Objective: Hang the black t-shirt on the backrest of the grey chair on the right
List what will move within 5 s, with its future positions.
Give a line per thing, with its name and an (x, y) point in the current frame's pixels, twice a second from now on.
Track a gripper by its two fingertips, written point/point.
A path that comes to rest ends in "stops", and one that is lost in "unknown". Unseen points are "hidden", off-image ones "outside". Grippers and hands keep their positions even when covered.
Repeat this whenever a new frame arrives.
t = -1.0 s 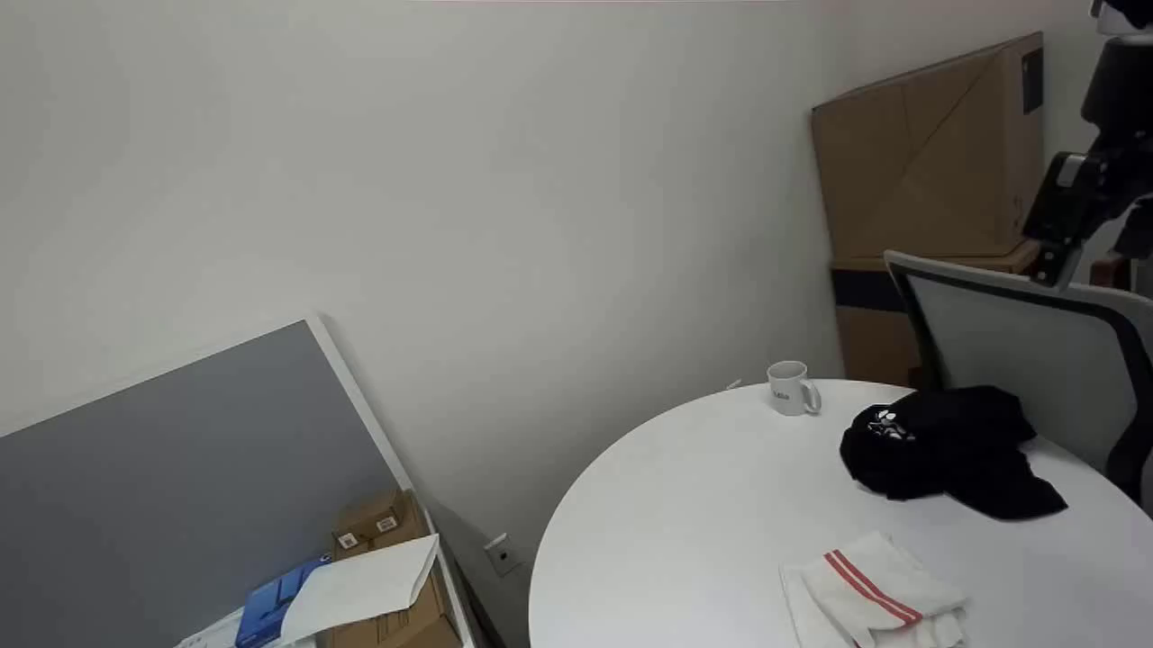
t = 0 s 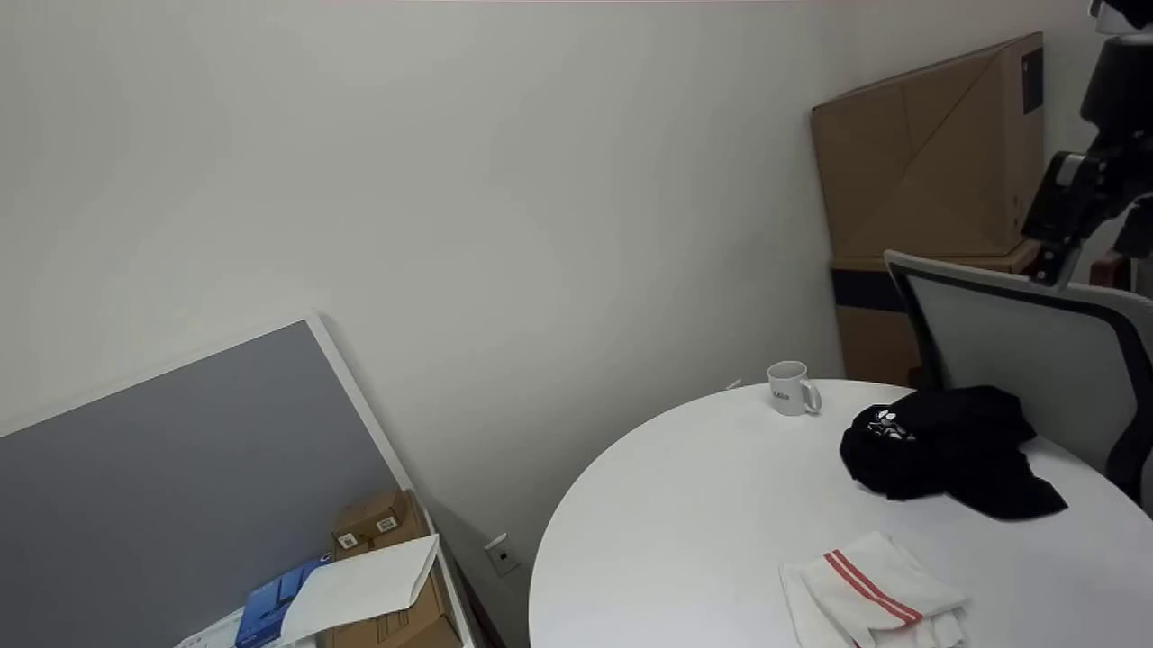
gripper: (1126, 253)/(1047, 286) (1058, 197)/(978, 234) (994, 200)/(912, 230) (990, 249)/(907, 262) (986, 303)/(906, 308) (1013, 343)/(934, 346) (991, 368)/(918, 365) (995, 387)/(925, 384) (995, 411)/(931, 409) (982, 428)/(954, 426) (961, 395)/(957, 394)

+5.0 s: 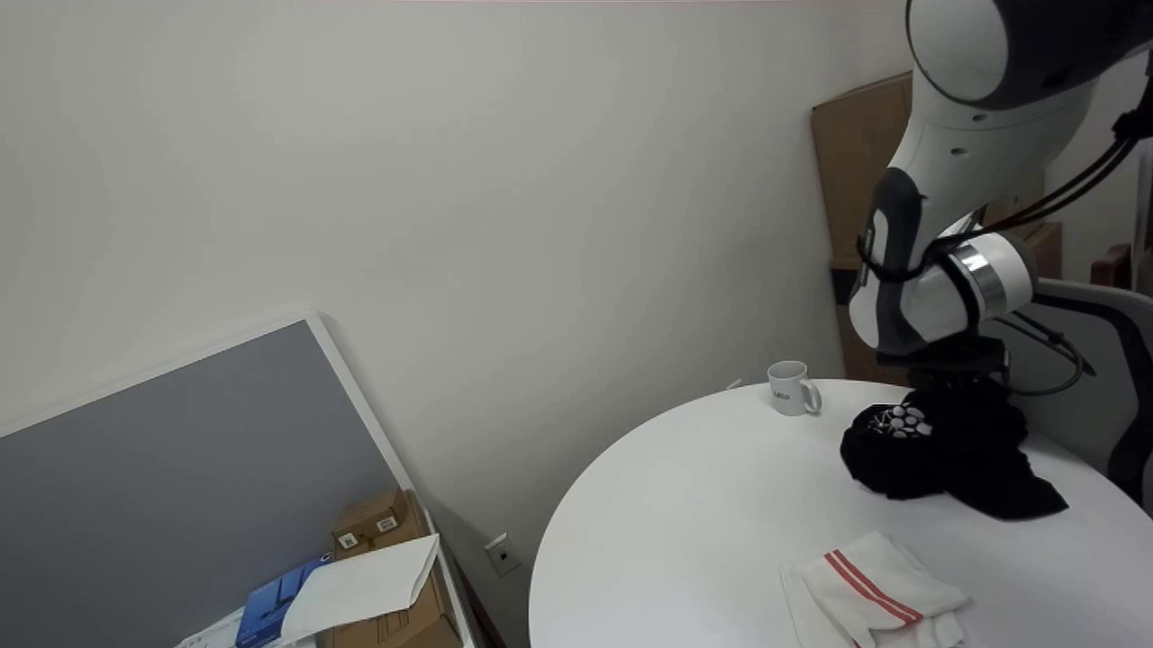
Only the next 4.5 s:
black t-shirt: (951, 446) (951, 419) (919, 361) (886, 299) (881, 214) (962, 206) (1013, 241) (990, 332) stops
gripper: (961, 395)/(957, 394) (955, 308)/(950, 308) (907, 227)/(902, 228) (865, 114)/(860, 115) (897, 28)/(892, 29) (1002, 5)/(996, 7) (1107, 74)/(1089, 80) outside/(1110, 121) (1106, 86)/(1022, 106) (1003, 156)/(930, 171)

